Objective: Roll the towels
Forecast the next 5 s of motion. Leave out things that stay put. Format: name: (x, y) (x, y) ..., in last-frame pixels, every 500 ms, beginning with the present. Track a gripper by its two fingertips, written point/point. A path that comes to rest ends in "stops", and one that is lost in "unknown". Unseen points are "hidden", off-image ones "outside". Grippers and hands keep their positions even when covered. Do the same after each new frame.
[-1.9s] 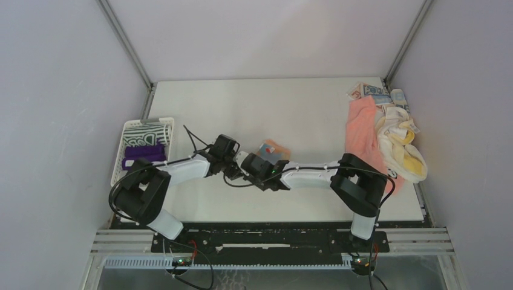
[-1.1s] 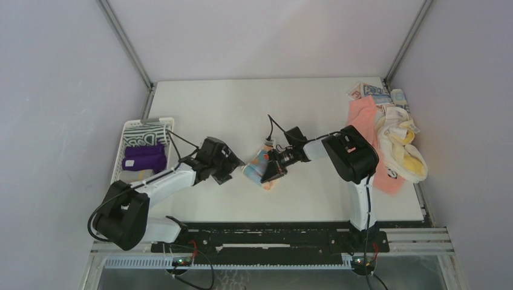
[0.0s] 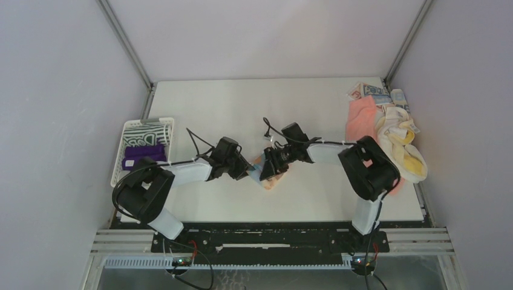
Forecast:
orange and blue patterned towel: (268, 168) (269, 167) (269, 167) (269, 166) (269, 165) (274, 165) (276, 165) (278, 166) (278, 166) (273, 165) (268, 164)
robot's left gripper: (249, 173)/(253, 169) (249, 173)/(253, 169) (249, 173)/(254, 169) (249, 173)/(254, 169) (236, 175)/(247, 164) (244, 178)/(256, 167) (252, 172)/(263, 162) (262, 170)/(266, 166) (262, 170)/(266, 167) (251, 172)/(255, 169) (248, 171)/(253, 168)
robot's right gripper: (260, 179)/(263, 178) (254, 189)/(262, 178) (259, 189)/(265, 178) (263, 184)/(264, 182) (266, 178)/(267, 177) (272, 178)/(272, 178) (273, 178)/(273, 179) (273, 177)/(274, 179) (277, 164)/(282, 164) (265, 159)/(271, 159) (265, 165)/(272, 159)

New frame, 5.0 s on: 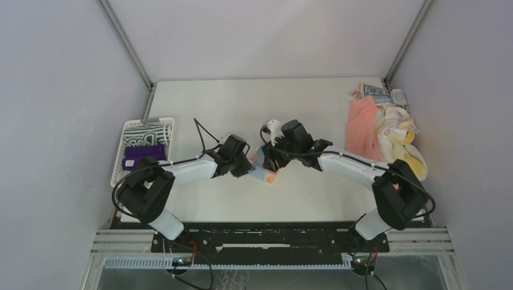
robot's left gripper: (248, 171)/(253, 168) (248, 171)/(253, 168) (248, 171)/(253, 168) (248, 171)/(252, 168) (248, 171)/(253, 168) (247, 171)/(252, 168) (237, 167)/(248, 158) (242, 164)/(254, 154) (251, 172)/(261, 163) (259, 168)/(266, 162) (260, 168)/(267, 162)
robot's right gripper: (264, 166)/(271, 159) (260, 186)/(266, 174) (261, 187)/(266, 175) (259, 186)/(264, 173) (260, 188)/(265, 175) (262, 180)/(264, 175) (264, 173)/(265, 172) (270, 173)/(270, 173) (274, 174)/(274, 175) (271, 172)/(275, 173) (266, 179)/(275, 171)

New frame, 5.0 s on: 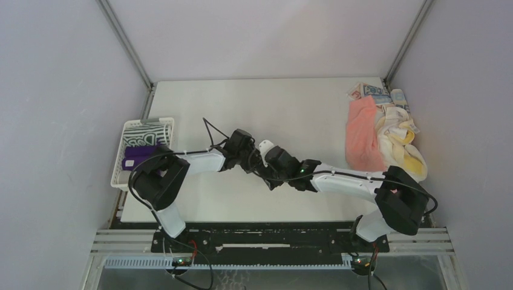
orange and blue patterned towel: (277, 164) (278, 164) (279, 164) (279, 164) (281, 164) (284, 163) (286, 170) (286, 173) (276, 171) (267, 170) (265, 170)
robot's left gripper: (260, 168)/(267, 162) (261, 168)/(268, 162) (261, 168)/(268, 162) (261, 168)/(269, 163) (259, 167)/(270, 159) (253, 161)/(265, 150) (263, 166)/(275, 158) (268, 170)/(275, 165) (260, 168)/(267, 164) (249, 169)/(256, 164) (248, 170)/(256, 165)
robot's right gripper: (266, 179)/(275, 171) (273, 180)/(279, 173) (268, 180)/(275, 170) (271, 183)/(275, 175) (276, 178)/(276, 177) (277, 171)/(278, 170) (277, 177)/(279, 178) (279, 178)/(284, 179) (276, 171)/(281, 173) (260, 166)/(269, 161) (260, 185)/(269, 176)

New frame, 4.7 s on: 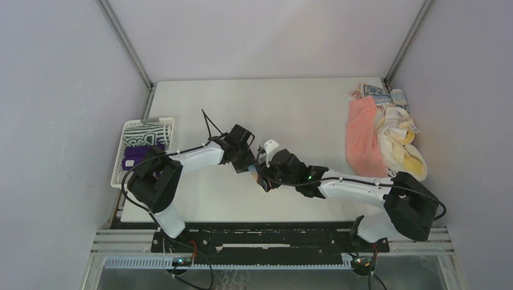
orange and blue patterned towel: (265, 170) (265, 169) (264, 169) (263, 168) (264, 170) (268, 168) stops
robot's left gripper: (248, 169)/(256, 165) (248, 169)/(256, 165) (248, 170)/(256, 165) (247, 170)/(256, 165) (239, 161)/(253, 152) (243, 159)/(258, 149) (255, 165)/(266, 159) (263, 167)/(270, 163) stops
robot's right gripper: (258, 181)/(268, 173) (262, 184)/(270, 177) (254, 183)/(262, 175) (262, 181)/(266, 177) (265, 177)/(266, 176) (271, 174)/(272, 175) (275, 175)/(276, 175) (272, 175)/(276, 176) (267, 176)/(279, 169) (268, 180)/(278, 172) (272, 180)/(277, 175)

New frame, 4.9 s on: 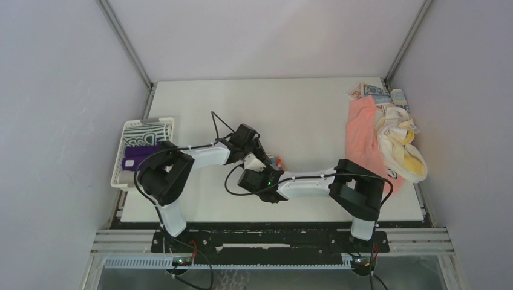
orange and blue patterned towel: (271, 169) (275, 167) (276, 168) (274, 170) (272, 172) (272, 172) (273, 171) (270, 168) (248, 151) (194, 138) (152, 140)
robot's left gripper: (262, 168)/(270, 163) (249, 166)/(263, 156) (257, 175)/(271, 164) (255, 177)/(268, 167) (259, 169)/(273, 159) (260, 174)/(274, 166) (269, 172)/(277, 167) (271, 170)/(274, 168) (256, 153)/(258, 150) (186, 135)/(187, 131) (145, 144)/(145, 139)
robot's right gripper: (271, 181)/(278, 175) (274, 176)/(279, 174) (275, 175)/(277, 176) (274, 176)/(276, 177) (271, 177)/(274, 179) (270, 178)/(273, 179) (270, 178)/(273, 179) (279, 171)/(286, 171) (299, 167)/(310, 164) (304, 165)/(315, 162) (306, 166)/(319, 162)

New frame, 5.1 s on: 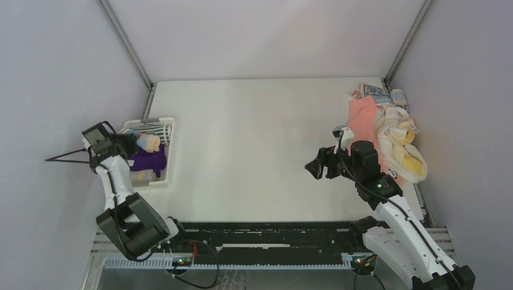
robot's left gripper: (138, 141)/(138, 137) (135, 136)/(135, 132) (140, 142)/(140, 138) (143, 157)/(142, 147) (143, 161)/(142, 144) (137, 165)/(136, 143) (138, 155)/(144, 132) (169, 149)/(191, 140) (180, 148)/(205, 146) stops
robot's right gripper: (306, 166)/(320, 161) (306, 166)/(320, 162) (306, 165)/(319, 160) (304, 166)/(318, 161) (304, 166)/(318, 160) (306, 165)/(319, 159) (313, 160)/(331, 155) (335, 150)/(354, 153) (343, 158)/(357, 163) (313, 154)/(320, 155) (341, 144)/(351, 147)

